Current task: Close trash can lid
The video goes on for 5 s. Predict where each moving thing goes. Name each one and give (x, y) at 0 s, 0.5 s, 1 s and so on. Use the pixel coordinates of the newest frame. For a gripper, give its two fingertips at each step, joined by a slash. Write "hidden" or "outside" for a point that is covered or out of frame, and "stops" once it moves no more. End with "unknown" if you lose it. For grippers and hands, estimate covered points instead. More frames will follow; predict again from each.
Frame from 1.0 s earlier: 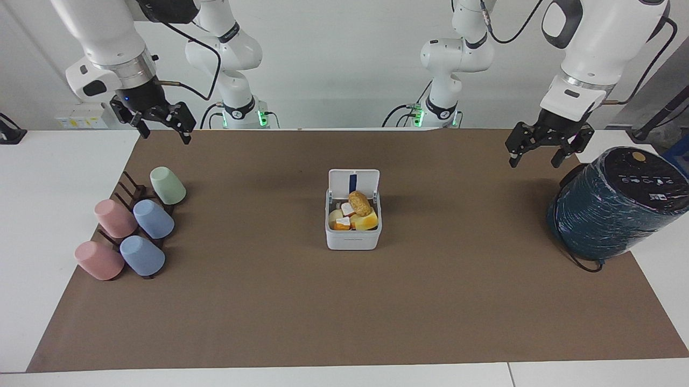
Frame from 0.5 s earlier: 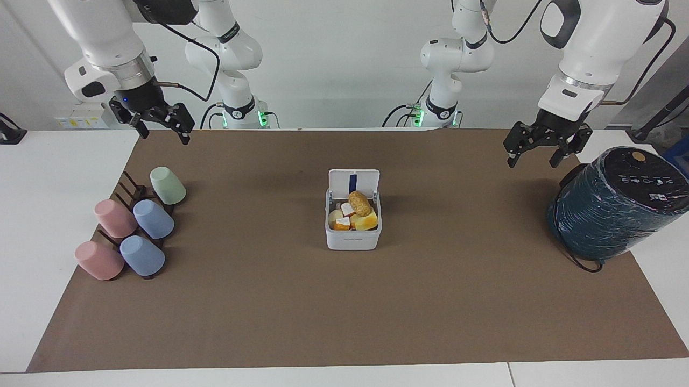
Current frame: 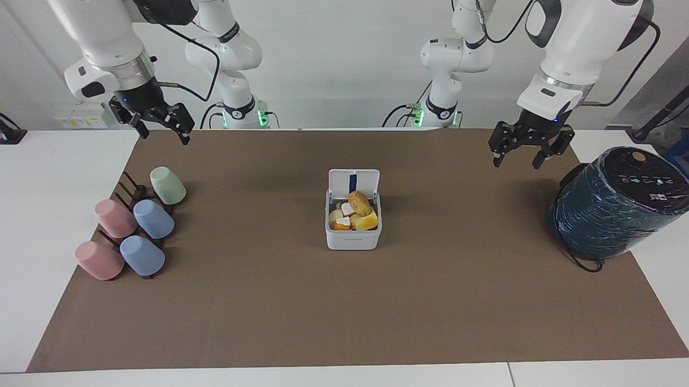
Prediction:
white trash can lid: (353, 183) (353, 183) (353, 183) (353, 183) (353, 187) (353, 192) (353, 197) (353, 204) stops
robot's left gripper: (500, 164)/(537, 165) (449, 160)/(455, 160) (395, 157)/(396, 157) (366, 163)/(367, 163) (360, 179)/(361, 179) (360, 192)/(360, 192) (359, 201)/(360, 201) (359, 215)/(360, 215) (358, 226)/(358, 226) stops

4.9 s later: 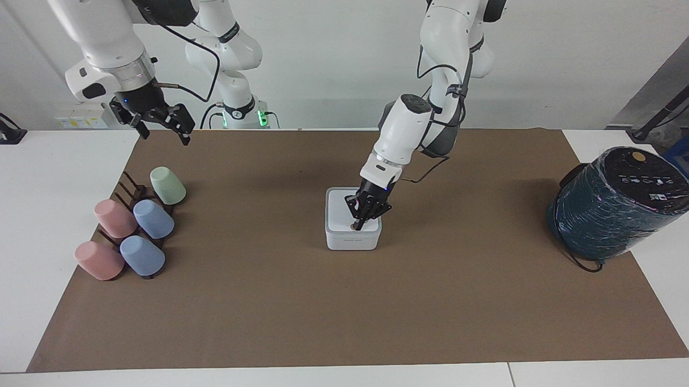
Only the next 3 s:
robot's left gripper: (357, 230)/(357, 230) (364, 229)/(364, 229) (393, 218)/(394, 218) (475, 189)/(475, 189) (514, 167)/(524, 167) (504, 163)/(543, 162) (499, 162)/(539, 163)

